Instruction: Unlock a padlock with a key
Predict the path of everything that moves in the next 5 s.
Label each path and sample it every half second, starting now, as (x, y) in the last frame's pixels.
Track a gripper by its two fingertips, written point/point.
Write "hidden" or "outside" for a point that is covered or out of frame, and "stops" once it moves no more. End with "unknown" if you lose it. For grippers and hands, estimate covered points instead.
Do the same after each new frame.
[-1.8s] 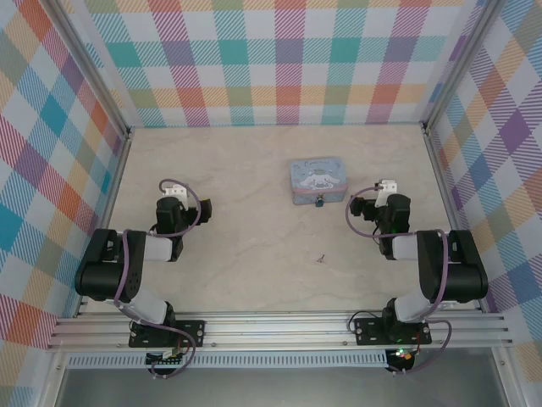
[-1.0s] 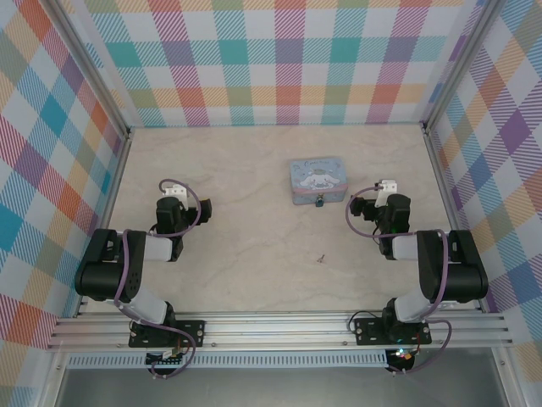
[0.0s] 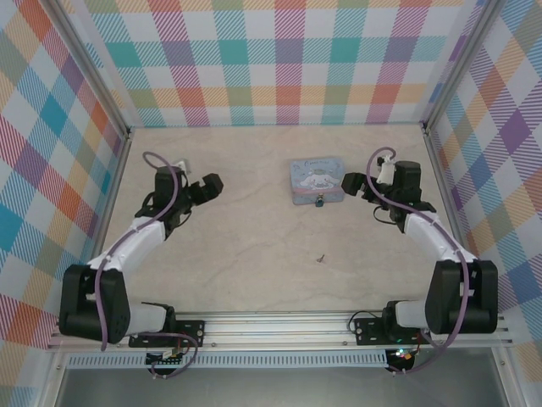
light blue tin box: (318, 181) (318, 181) (318, 181) (309, 185) (289, 200) (279, 208) stops
small blue padlock: (319, 202) (319, 202) (319, 202) (309, 207) (285, 221) (273, 229) stops
robot's left gripper: (191, 188)/(215, 179) (250, 180)/(271, 175) (288, 179)/(308, 175) (286, 185)/(306, 182) (259, 194)/(280, 190) (241, 197)/(265, 192) (217, 191)/(242, 185) (211, 199)/(237, 193) stops
robot's right gripper: (347, 178)/(370, 184) (339, 172)/(358, 182) (333, 173)/(349, 182) (326, 176)/(340, 185) (300, 204)/(314, 210) (296, 222)/(315, 225) (316, 242)/(337, 246) (318, 253)/(337, 257) (324, 256)/(336, 258) (322, 255)/(335, 257) (315, 251)/(330, 253)

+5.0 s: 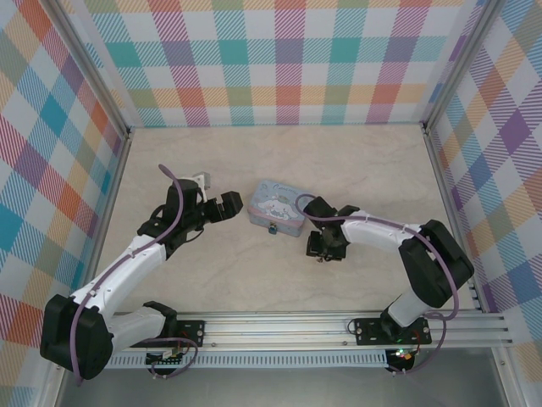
small metal key: (321, 259) (321, 259) (321, 259) hidden hidden hidden hidden (278, 214) (276, 210) stops
robot's left gripper: (210, 202)/(236, 196) (210, 202)/(236, 196) (210, 202)/(236, 196) (210, 202)/(236, 196) (210, 203)/(236, 197) (213, 203)/(237, 197) (235, 200)/(248, 191) (257, 196)/(264, 191) (270, 198)/(274, 196) (271, 202)/(275, 200) (271, 203)/(277, 201)
robot's right gripper: (315, 251)/(330, 253) (318, 256)/(330, 258) (320, 259)/(330, 260) (324, 261)/(329, 262) (326, 262)/(327, 262) (325, 250)/(325, 250) (306, 221)/(306, 221) (282, 216)/(282, 216) stops

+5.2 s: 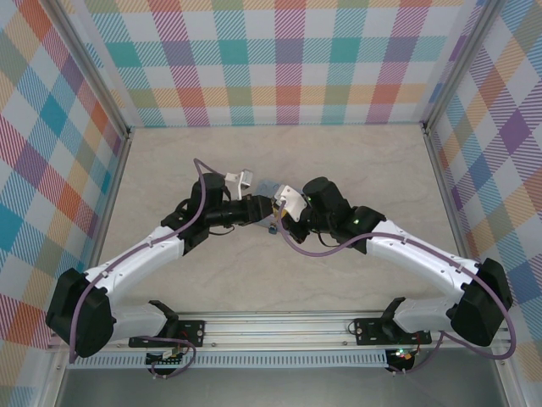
small metal key: (274, 208) (274, 208) (273, 203) (276, 193) (285, 192) (285, 192) (285, 192) (285, 192) (287, 193) (287, 193) (286, 198)
robot's left gripper: (272, 204)/(276, 203) (274, 205)/(274, 205) (266, 196)/(266, 196) (271, 184)/(271, 184) (281, 186)/(281, 186) (283, 186)/(283, 186) (283, 186)/(283, 186) (283, 186)/(283, 186) (285, 187)/(285, 187) (285, 185)/(285, 185) (278, 180)/(285, 185)
robot's right gripper: (280, 215)/(280, 214) (279, 216)/(282, 212) (288, 219)/(303, 203) (304, 209)/(320, 200) (298, 199)/(303, 192) (289, 198)/(289, 193) (286, 195)/(286, 191) (286, 193)/(286, 191) (285, 194)/(285, 191) (285, 194)/(285, 193) (288, 197)/(288, 197)

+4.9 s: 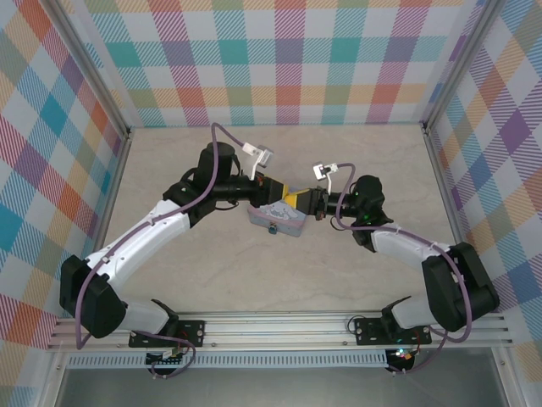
small metal key: (285, 195) (290, 210) (287, 206) stops
robot's left gripper: (282, 183)/(286, 186) (250, 187)/(267, 192) (242, 221)/(262, 228) (252, 221)/(270, 230) (260, 226)/(277, 234) (261, 224)/(278, 232) (265, 222)/(279, 228) (272, 221)/(282, 225) (275, 220)/(284, 223) (279, 220)/(286, 222) (280, 220)/(285, 221)
robot's right gripper: (286, 195)/(286, 195) (295, 208)/(295, 208) stops

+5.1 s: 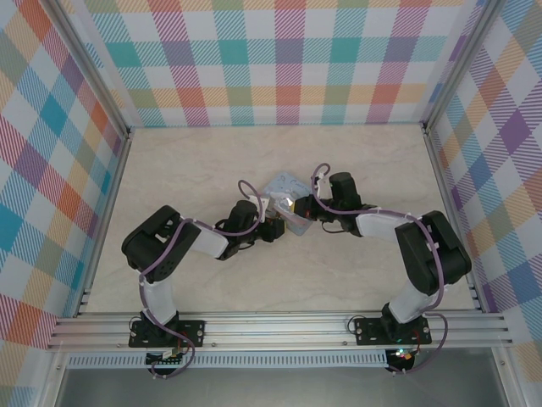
small metal key: (287, 205) (296, 212) (300, 231) (296, 235) (296, 228) (294, 226) (292, 226) (291, 225) (290, 223) stops
robot's right gripper: (292, 206)/(293, 206) (303, 208)/(303, 208) (306, 236)/(306, 236) (301, 234)/(302, 234) (301, 230)/(302, 230) (299, 231)/(300, 231) (298, 231)/(298, 230) (297, 230)/(298, 230) (297, 227)/(297, 227) (295, 225)/(295, 225) (292, 223)/(292, 223)

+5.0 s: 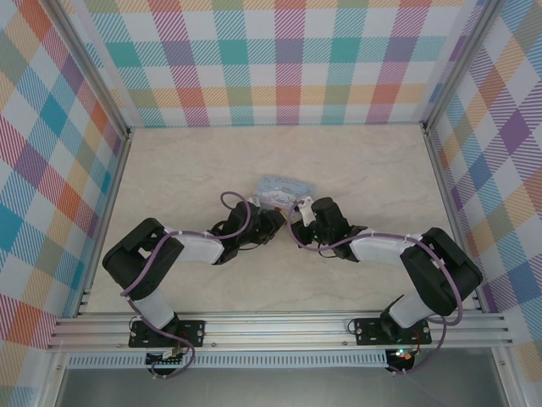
robot's right gripper: (292, 223)/(292, 223) (291, 223)/(292, 223) (295, 230)/(303, 226) (293, 233)/(299, 231) (292, 230)/(298, 229) (293, 225)/(299, 224) (292, 222)/(299, 221) (297, 217)/(304, 215) (295, 221)/(301, 220) (292, 220)/(298, 219) (289, 218)/(293, 218)

